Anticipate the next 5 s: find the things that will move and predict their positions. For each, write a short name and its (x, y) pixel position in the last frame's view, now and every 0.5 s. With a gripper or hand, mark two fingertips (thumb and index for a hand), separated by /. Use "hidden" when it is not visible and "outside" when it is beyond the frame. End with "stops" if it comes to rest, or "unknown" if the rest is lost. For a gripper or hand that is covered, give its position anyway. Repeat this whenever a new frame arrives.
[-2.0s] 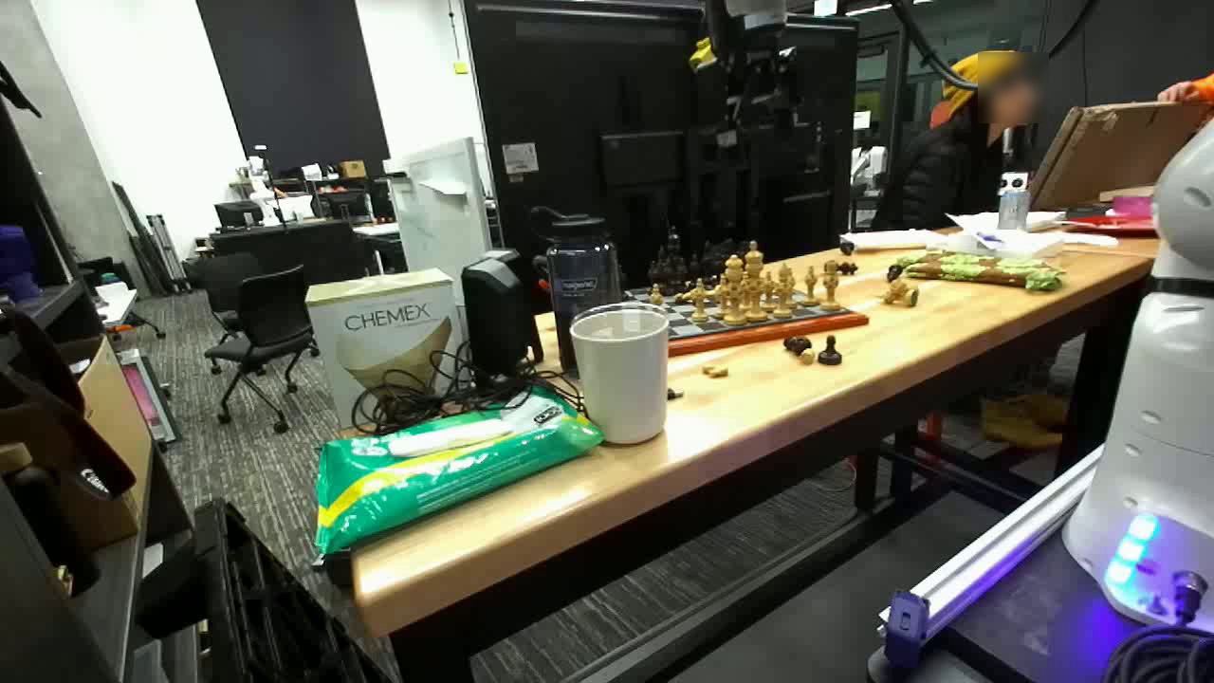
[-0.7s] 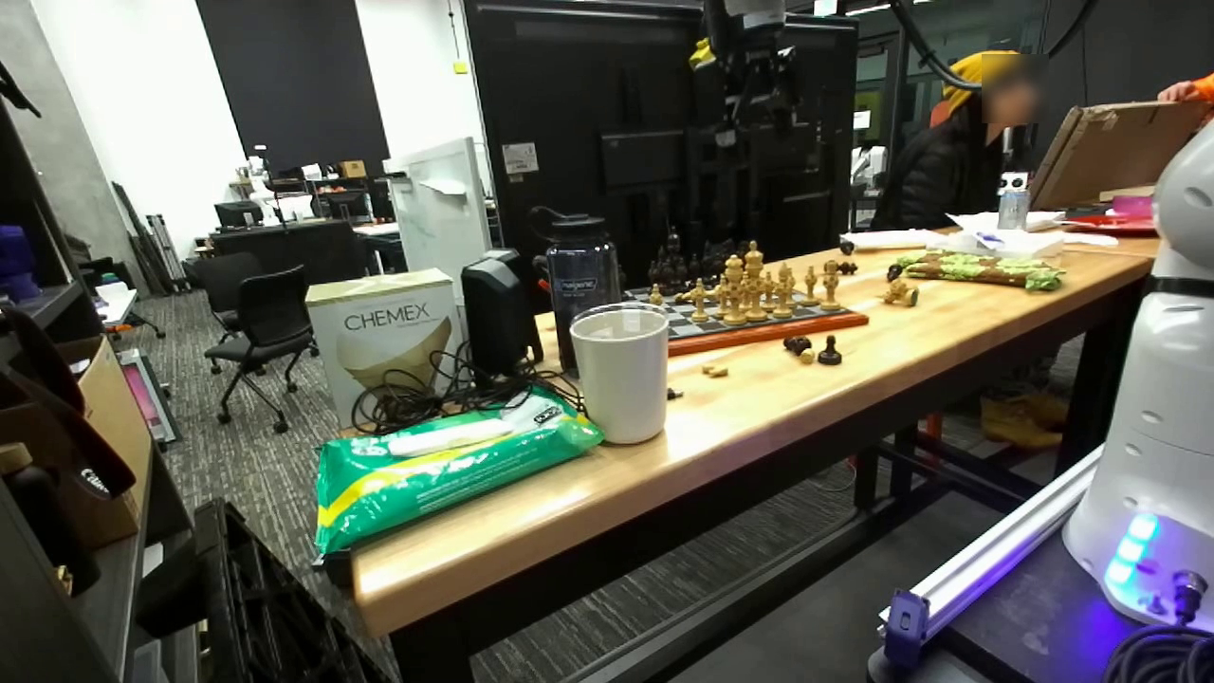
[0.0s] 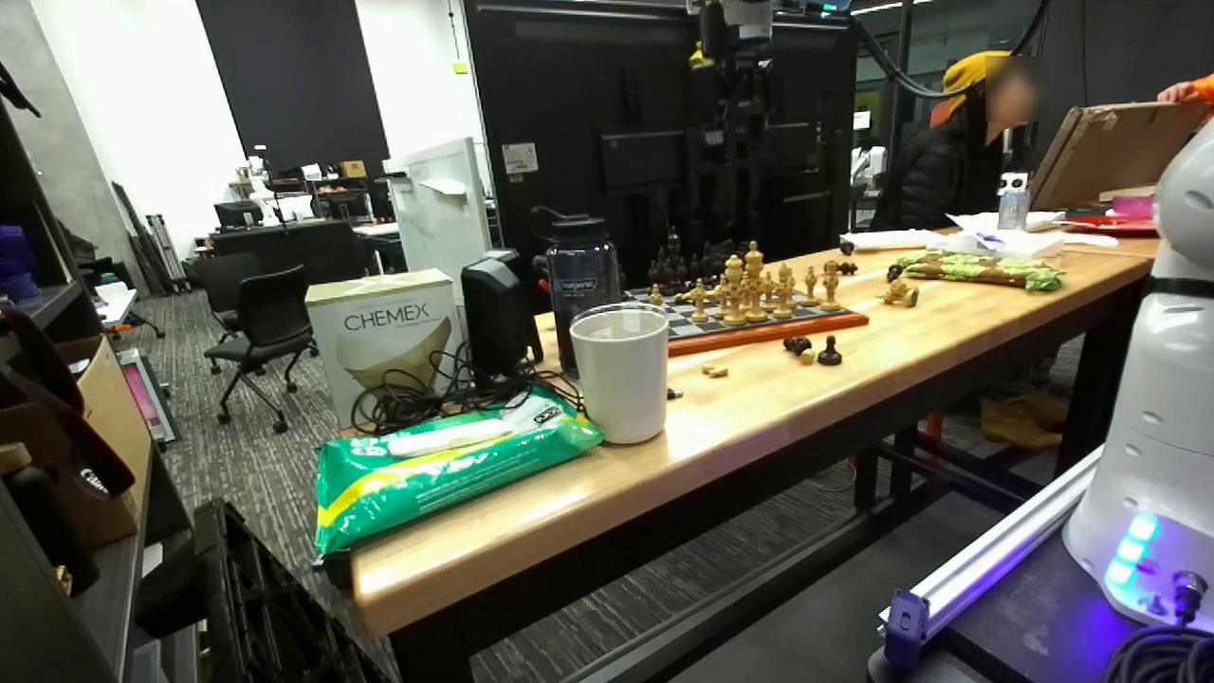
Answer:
hand on the left: outside outside outside outside outside (1028, 178)/(1042, 169) (1083, 187)/(1096, 180) (1086, 172)/(1098, 166) (986, 108)/(994, 101) (975, 112)/(984, 104) (965, 116)/(974, 107)
gripper: (754, 160)/(722, 171) (746, 186)/(722, 193) (742, 187)/(718, 193) (726, 191)/(711, 197) (708, 206)/(703, 213) (698, 213)/(693, 218) (698, 224)/(693, 229) (698, 262)/(694, 265) (689, 265)/(688, 269) stops

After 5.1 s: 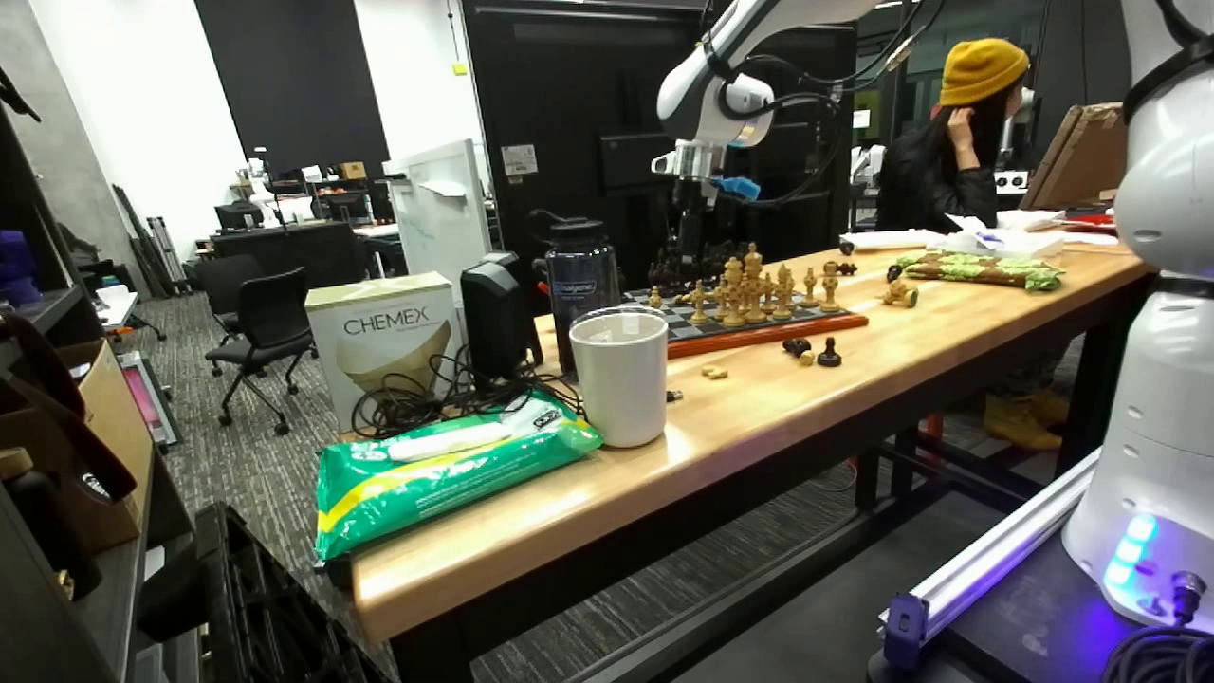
hand on the left: (962, 118)/(971, 108) (960, 118)/(967, 108) (960, 118)/(967, 108) (960, 118)/(967, 108) (960, 118)/(969, 108) (961, 118)/(971, 108) (963, 118)/(972, 108) (965, 115)/(973, 106) (975, 115)/(986, 107) (989, 117)/(1004, 110) (990, 118)/(1007, 108)
gripper: (683, 269)/(685, 277) (680, 268)/(681, 277) (674, 259)/(672, 267) (669, 261)/(669, 268) (677, 265)/(678, 272) (682, 272)/(684, 280) (681, 275)/(683, 286) (682, 280)/(684, 292) (684, 282)/(687, 295) (681, 285)/(686, 300) (682, 288)/(691, 306)

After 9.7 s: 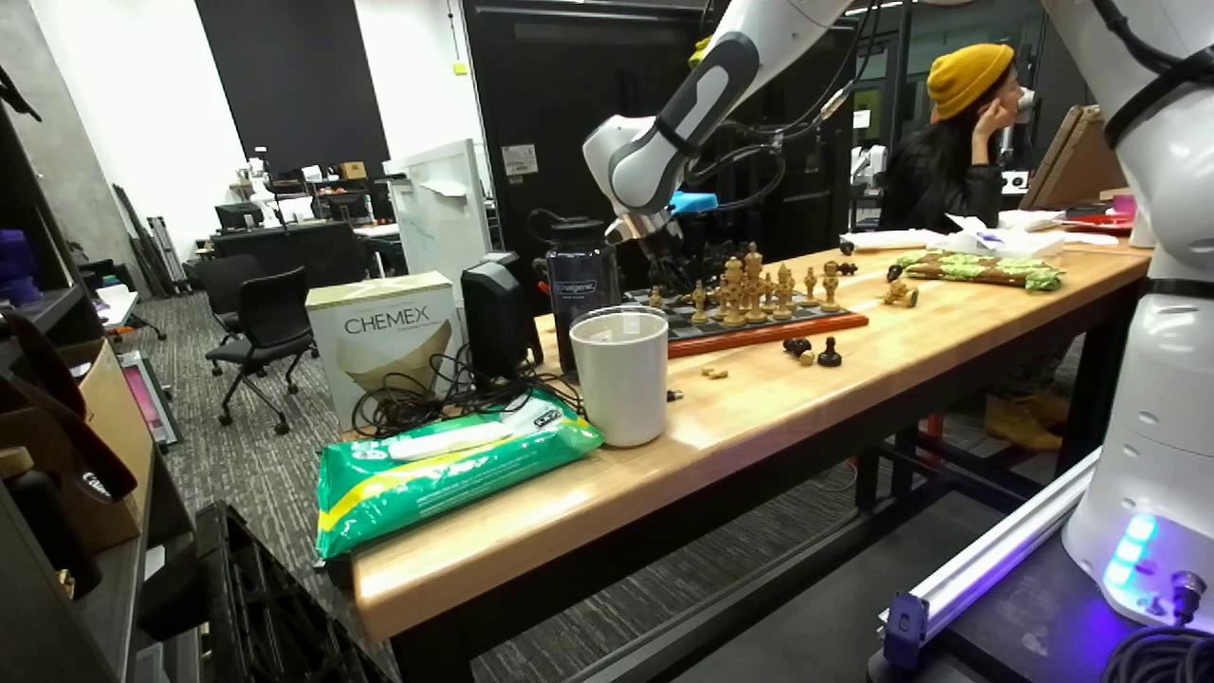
light wooden chess piece: (689, 296) (688, 296) (683, 296) (677, 287) (671, 278) (671, 268) (680, 261) (691, 263) (699, 265) (704, 269) (706, 275)
hand on the left: (992, 114)/(1009, 104) (992, 118)/(1009, 108) (992, 118)/(1009, 108) (992, 118)/(1009, 108) (992, 118)/(1009, 108) (992, 118)/(1009, 108) (992, 115)/(1009, 105) (992, 116)/(1009, 107) (992, 118)/(1009, 108) (992, 118)/(1009, 108) (978, 125)/(981, 117)
gripper: (689, 298)/(707, 306) (693, 299)/(700, 303) (689, 298)/(696, 302) (679, 287)/(685, 290) (668, 278)/(673, 281) (665, 269)/(670, 273) (672, 262)/(678, 265) (685, 263)/(691, 268) (692, 264)/(699, 270) (698, 268)/(704, 274) (697, 274)/(703, 281)

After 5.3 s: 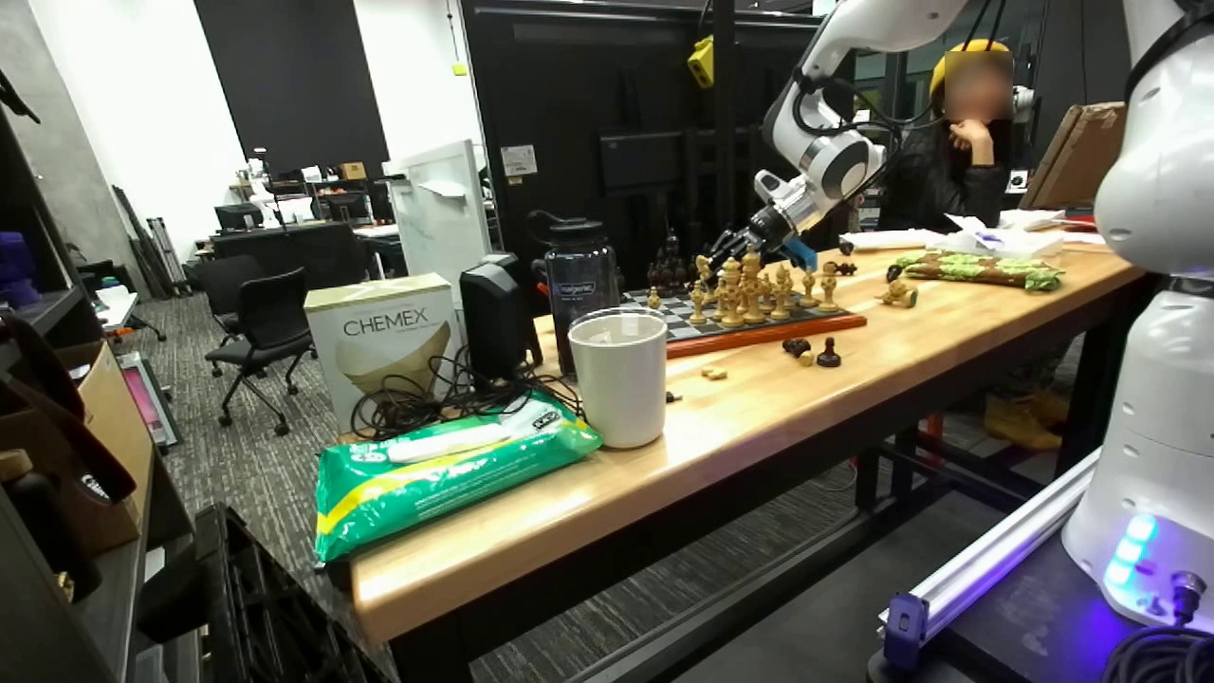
gripper: (699, 278)/(705, 284) (695, 266)/(705, 278) (695, 262)/(714, 282) (693, 265)/(716, 283) (691, 256)/(717, 272) (689, 242)/(718, 254) (682, 223)/(706, 237) (701, 218)/(714, 235) (702, 219)/(712, 238) (702, 218)/(699, 239) (708, 226)/(695, 247)

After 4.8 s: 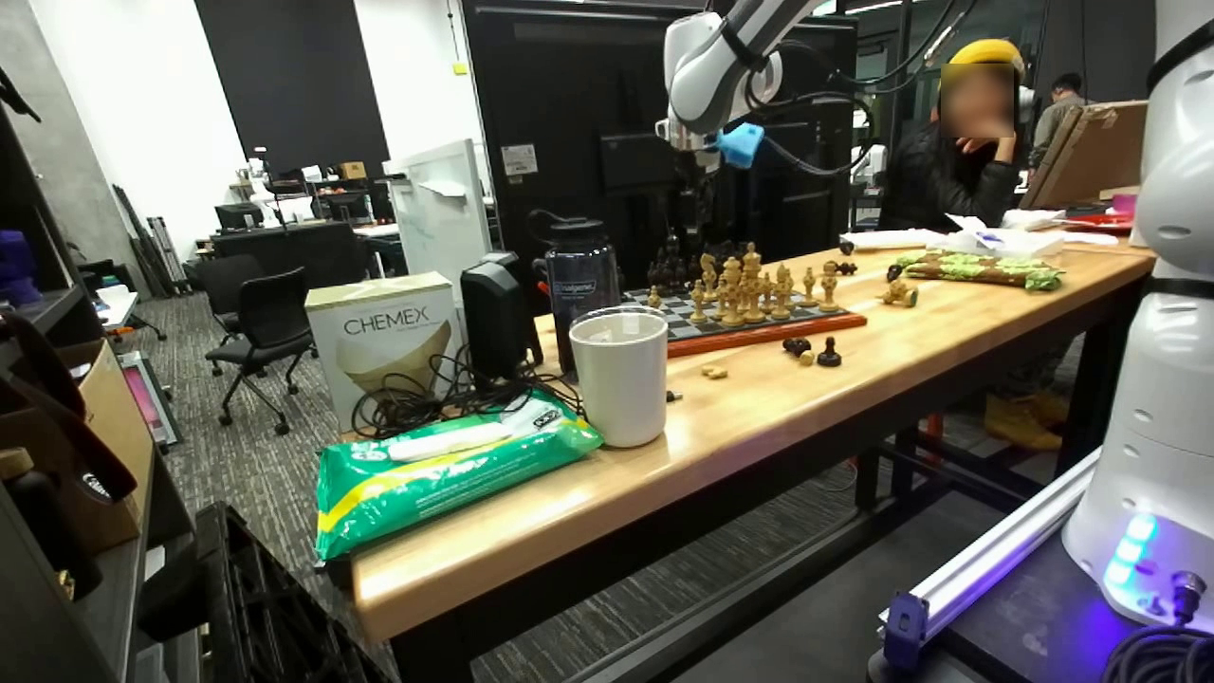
light wooden chess piece: (708, 279) (708, 279) (708, 279) (708, 279) (707, 279) (706, 279) (706, 279) (702, 276) (698, 273) (698, 251) (702, 234)
hand on the left: (973, 142)/(956, 140) (973, 142)/(956, 140) (974, 142)/(957, 140) (978, 136)/(964, 134) (986, 129)/(979, 123) (994, 122)/(996, 111) (1002, 115)/(1013, 98) stops
gripper: (705, 223)/(696, 243) (714, 233)/(695, 253) (715, 237)/(696, 257) (717, 247)/(693, 263) (720, 256)/(691, 269) (723, 262)/(694, 274) (711, 274)/(698, 279) (703, 275)/(694, 279) (698, 269)/(690, 273) (696, 247)/(688, 252) (703, 225)/(695, 230)

